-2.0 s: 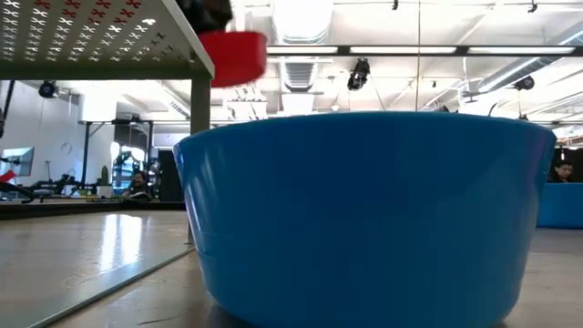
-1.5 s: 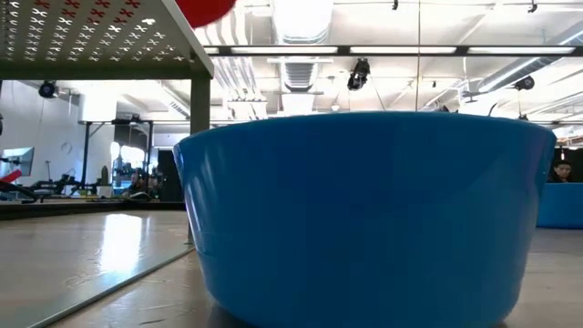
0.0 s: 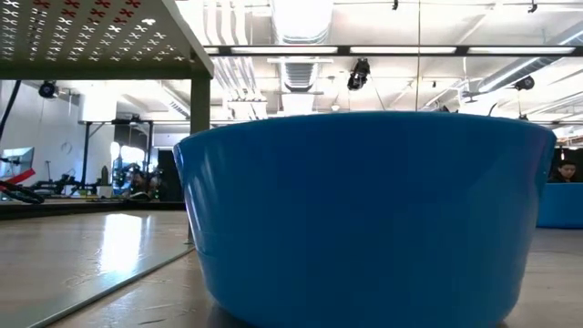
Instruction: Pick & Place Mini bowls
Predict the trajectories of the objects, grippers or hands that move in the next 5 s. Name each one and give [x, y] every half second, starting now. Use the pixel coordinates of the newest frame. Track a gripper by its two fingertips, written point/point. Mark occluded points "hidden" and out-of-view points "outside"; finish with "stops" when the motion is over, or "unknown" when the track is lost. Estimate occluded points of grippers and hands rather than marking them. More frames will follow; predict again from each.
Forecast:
robot's left gripper: outside outside outside outside [207, 13]/[205, 4] [221, 33]/[221, 30] [220, 12]/[222, 9] [219, 0]/outside stops
robot's right gripper: outside outside outside outside outside outside [444, 50]/[446, 53] [484, 108]/[488, 110] [499, 166]/[512, 167] [496, 192]/[510, 194] [498, 203]/[501, 203]

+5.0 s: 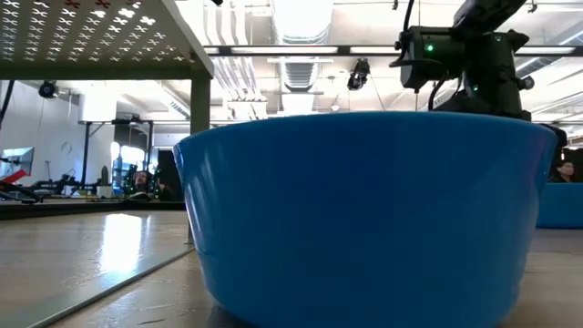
robot's left gripper: outside outside outside outside outside outside [224, 0]/outside [252, 43]/[258, 39] [264, 96]/[274, 94] [271, 144]/[281, 144] [279, 167]/[289, 167]
robot's right gripper: [498, 203]/[501, 203] [420, 154]/[420, 154] [346, 151]/[346, 151] [319, 179]/[319, 179] [319, 176]/[320, 177] [326, 163]/[328, 166] [344, 67]/[347, 72] [365, 5]/[366, 11] outside outside outside

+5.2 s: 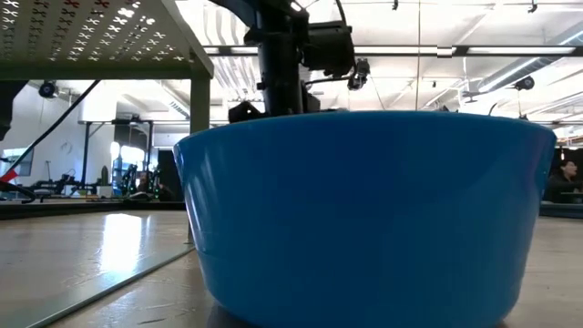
robot's left gripper: [283, 173]/[293, 173] [280, 192]/[290, 192] [284, 197]/[285, 197] [271, 126]/[271, 126] [203, 51]/[203, 51] outside outside outside outside outside outside

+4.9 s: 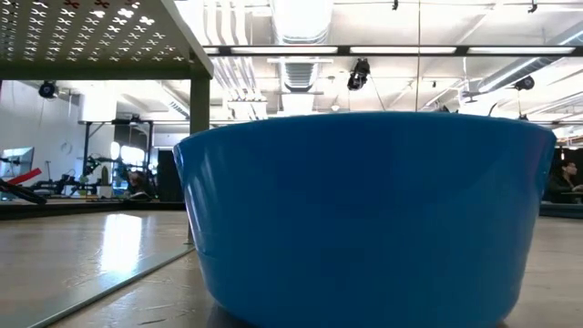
robot's right gripper: outside outside outside outside outside outside [370, 16]/[363, 31] [358, 144]/[354, 153] [344, 142]/[341, 154] [340, 147]/[338, 158] [344, 162]/[341, 172]

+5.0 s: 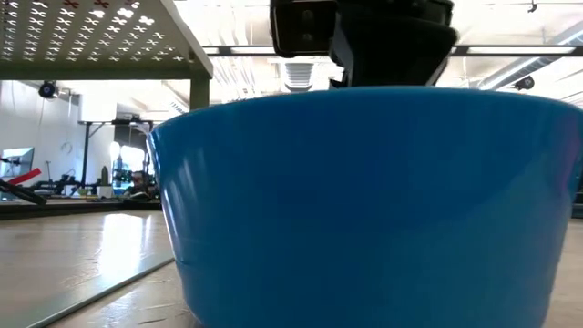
blue mini bowl: [369, 214] [381, 199] [417, 178] [367, 175] [318, 172] [286, 177] [282, 192] [279, 203] stops
robot's left gripper: outside outside outside outside outside outside outside outside outside outside [241, 79]/[247, 75]
robot's right gripper: [344, 162]/[341, 172] [370, 206]/[367, 213] [369, 214]/[369, 214] [347, 140]/[347, 140] [329, 164]/[329, 164] [305, 197]/[305, 197] [304, 198]/[304, 198] [299, 193]/[306, 197] [296, 103]/[302, 110] outside outside

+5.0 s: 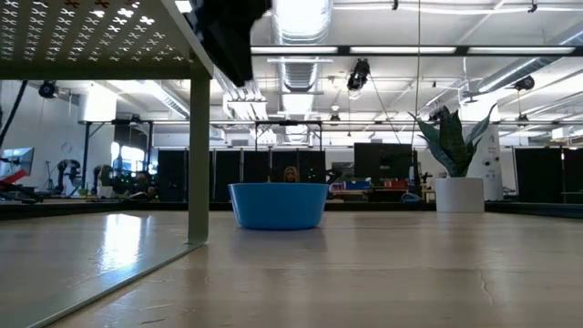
blue mini bowl: [278, 206] [278, 206] [278, 206] [278, 206] [272, 180] [257, 116] hidden hidden hidden hidden hidden
robot's left gripper: [241, 79]/[247, 75] [253, 141]/[261, 141] [253, 174]/[260, 176] [256, 189]/[263, 191] [262, 197]/[263, 197] [256, 120]/[256, 120] [181, 28]/[181, 28] outside outside outside outside

